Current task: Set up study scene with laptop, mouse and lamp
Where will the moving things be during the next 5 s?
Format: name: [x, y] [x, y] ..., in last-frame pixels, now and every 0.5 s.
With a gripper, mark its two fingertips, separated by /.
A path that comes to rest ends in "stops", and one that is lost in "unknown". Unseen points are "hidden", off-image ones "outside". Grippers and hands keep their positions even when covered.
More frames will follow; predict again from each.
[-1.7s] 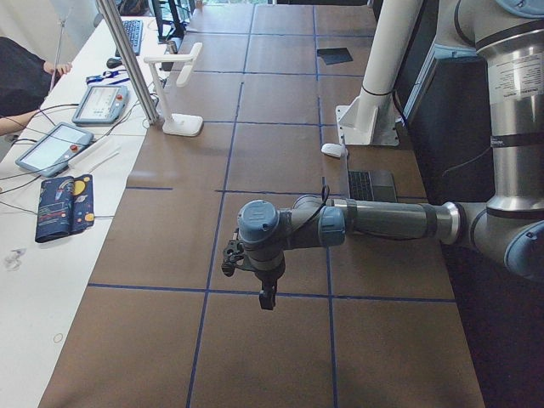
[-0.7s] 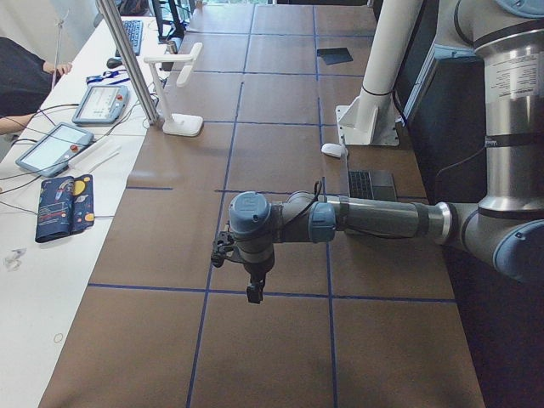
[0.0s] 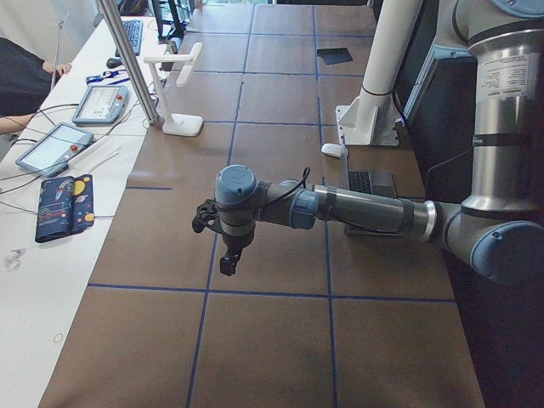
grey laptop: [371, 198] [371, 198] [371, 198] [371, 198] [371, 198] [371, 198] [371, 198] [371, 198] [371, 198] [363, 197] [355, 197]
robot's left gripper: [232, 272]/[246, 245] [231, 237]/[250, 216] [247, 188]/[270, 175] [283, 164]/[307, 156] [306, 165]/[330, 160] [321, 155]/[346, 149] [331, 162]/[355, 155] [332, 170]/[355, 164] [337, 169]/[350, 166] [341, 164]/[342, 164] [328, 164]/[330, 163]

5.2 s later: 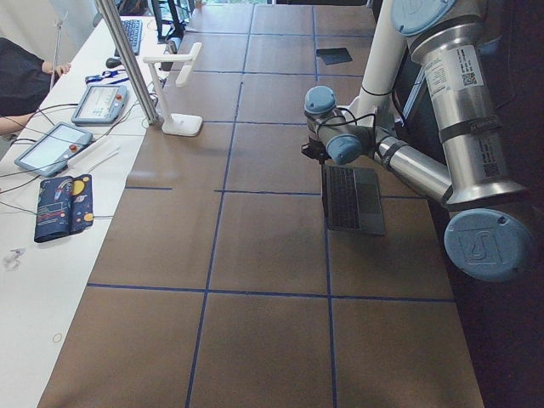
grey laptop: [352, 196] [319, 184] [292, 170] [269, 157] [246, 143] [235, 138] [231, 136] stops
robot's left gripper: [318, 161]/[320, 161] [289, 143]/[291, 143] [262, 124]/[263, 124] [239, 106]/[241, 106] [224, 102]/[225, 103] [213, 101]/[215, 101] [209, 99]/[217, 100] [209, 99]/[229, 102] [222, 124]/[246, 125] [232, 173]/[252, 160] [242, 221]/[257, 200]

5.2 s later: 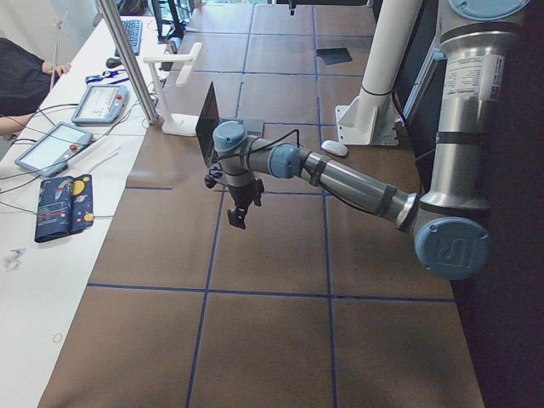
black mouse pad: [334, 56] [334, 56] [334, 56] [334, 56] [334, 56] [334, 56] [334, 56] [327, 62] [319, 67] [301, 77] [280, 87]
robot's left gripper: [244, 235]/[258, 214] [245, 269]/[258, 246] [246, 269]/[259, 245] [246, 266]/[259, 242] [246, 266]/[259, 242] [246, 266]/[259, 242] stops
robot's right gripper: [297, 18]/[295, 13] [310, 26]/[309, 21] [315, 39]/[313, 33] [323, 50]/[321, 44] [328, 51]/[326, 46] [330, 54]/[328, 49] [329, 54]/[328, 51] [327, 54]/[327, 53] [315, 60]/[315, 60] [296, 70]/[296, 70] [272, 81]/[272, 81]

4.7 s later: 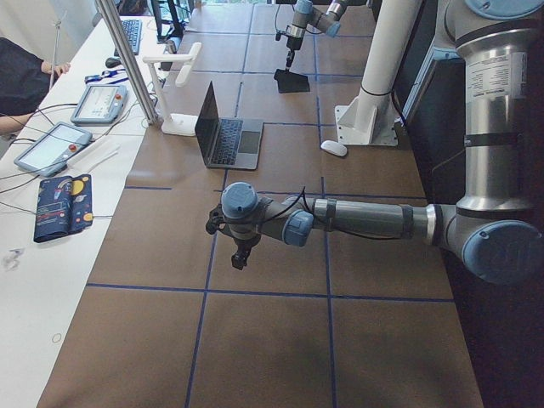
black mouse pad: [292, 82] [272, 90] [253, 98] [246, 102] stops
robot's left gripper: [245, 264]/[258, 239] [244, 263]/[257, 238] [244, 263]/[257, 238] [244, 263]/[257, 238] [240, 254]/[253, 230] [238, 214]/[252, 192] [255, 180]/[269, 160] [278, 160]/[289, 144] [305, 148]/[315, 133] [320, 151]/[329, 137] [326, 156]/[335, 142]
robot's right gripper: [288, 75]/[288, 74] [261, 87]/[261, 87] [246, 93]/[246, 93] [243, 94]/[243, 94] [242, 93]/[245, 89] [249, 70]/[251, 61] [267, 40]/[263, 30] [284, 13]/[278, 5] outside stops

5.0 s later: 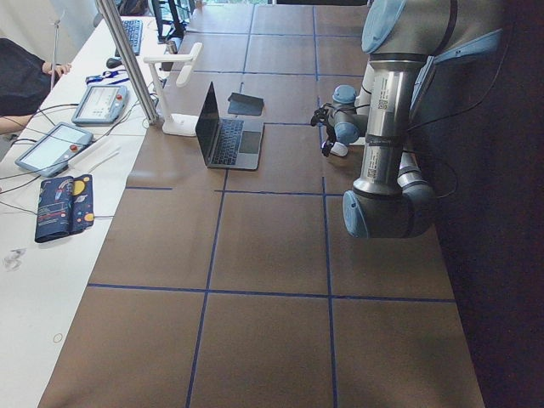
white computer mouse: [334, 149] [334, 149] [333, 148] [332, 148] [325, 144] [313, 131] [291, 115] [268, 101] [250, 91] [240, 93] [235, 103]
robot's left gripper: [326, 156]/[335, 142] [330, 155]/[339, 141] [331, 156]/[339, 143] [329, 153]/[334, 145] [326, 146]/[329, 142] [317, 138]/[319, 134] [290, 117]/[293, 113] [264, 102]/[266, 98] [246, 90]/[247, 86] [241, 90]/[242, 87] [233, 102]/[236, 91]

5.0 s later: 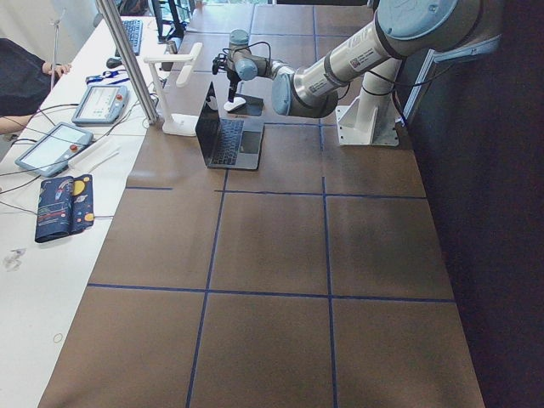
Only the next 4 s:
robot's left gripper: [232, 102]/[235, 91] [236, 111]/[239, 96] [250, 122]/[255, 106] [261, 135]/[271, 120] [249, 176]/[263, 160] [234, 239]/[249, 216] [252, 294]/[263, 265] [264, 311]/[273, 281] [265, 311]/[275, 281]

